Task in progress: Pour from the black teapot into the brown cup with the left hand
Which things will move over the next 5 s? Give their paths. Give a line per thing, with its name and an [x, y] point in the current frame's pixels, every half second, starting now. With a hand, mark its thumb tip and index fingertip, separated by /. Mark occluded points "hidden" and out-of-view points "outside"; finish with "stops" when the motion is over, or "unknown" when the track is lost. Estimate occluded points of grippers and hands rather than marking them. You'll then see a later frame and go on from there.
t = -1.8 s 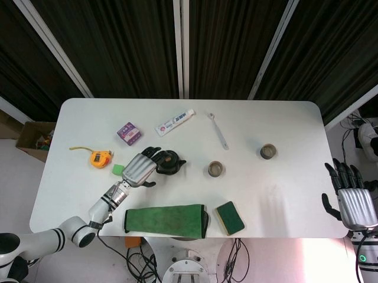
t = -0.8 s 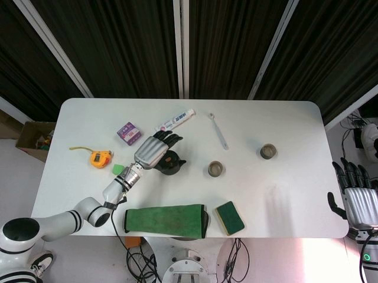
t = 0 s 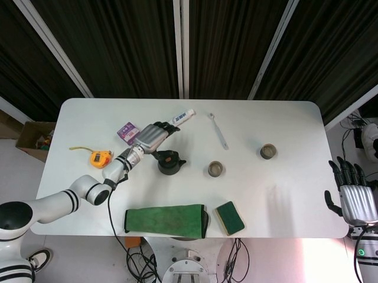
left robot hand: [167, 160]/[180, 130] [177, 163]/[182, 142] [181, 165]/[180, 153] [183, 166]/[177, 162] [182, 170]/[177, 164] [181, 172]/[176, 164] [179, 172]/[175, 166] [179, 168]/[175, 163] [182, 164]/[176, 159] [182, 162]/[177, 157] [182, 160]/[178, 155]

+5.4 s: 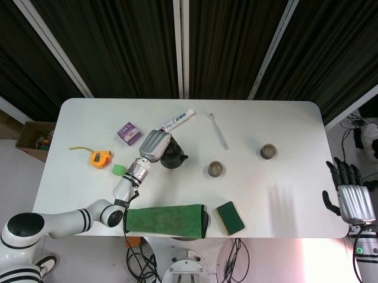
black teapot: [171, 156] [172, 155] [174, 156] [175, 158] [175, 158] [175, 158] [175, 158] [175, 158] [175, 157] [178, 158] [184, 159]
left robot hand: [181, 159]/[178, 153] [181, 157]/[178, 152] [181, 157]/[179, 152] [183, 159]/[179, 152] [185, 159]/[179, 153] [184, 159]/[179, 153] [181, 160]/[179, 153] [178, 161]/[179, 153] [178, 162]/[179, 153] [182, 164]/[185, 155] [190, 165]/[193, 156]

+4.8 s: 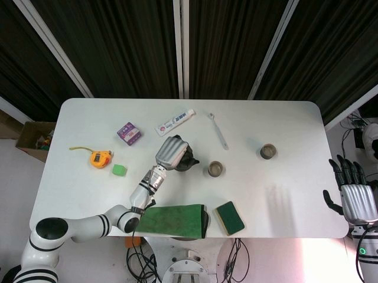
black teapot: [181, 159] [189, 159] [191, 159] [193, 159] [196, 158] stops
left robot hand: [186, 166]/[189, 156] [195, 165]/[198, 157] [198, 165]/[201, 157] [200, 165]/[204, 158] [204, 167]/[209, 159] [207, 167]/[212, 160] [207, 167]/[213, 162] stops
right robot hand: [325, 190]/[330, 159] [327, 190]/[333, 159] [330, 190]/[336, 160] [330, 191]/[337, 160] stops

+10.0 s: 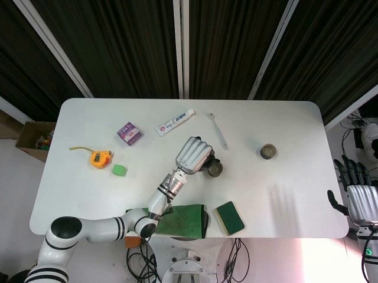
black teapot: [201, 159] [168, 159] [159, 159] [153, 160] stops
left robot hand: [206, 167]/[211, 157] [172, 165]/[175, 156] [164, 164]/[165, 155] [159, 164]/[159, 156] [163, 164]/[159, 158] [169, 164]/[160, 160] [171, 164]/[161, 160] [172, 165]/[161, 158] [171, 165]/[159, 153] [127, 171]/[123, 133] [83, 183]/[73, 145]
right robot hand: [329, 190]/[334, 160] [327, 188]/[332, 156] [327, 186]/[333, 154] [326, 186]/[331, 154] [325, 186]/[330, 154] [325, 186]/[330, 155] [324, 186]/[329, 154] [325, 185]/[330, 153] [324, 185]/[329, 153] [332, 190]/[338, 159] [341, 198]/[347, 167]

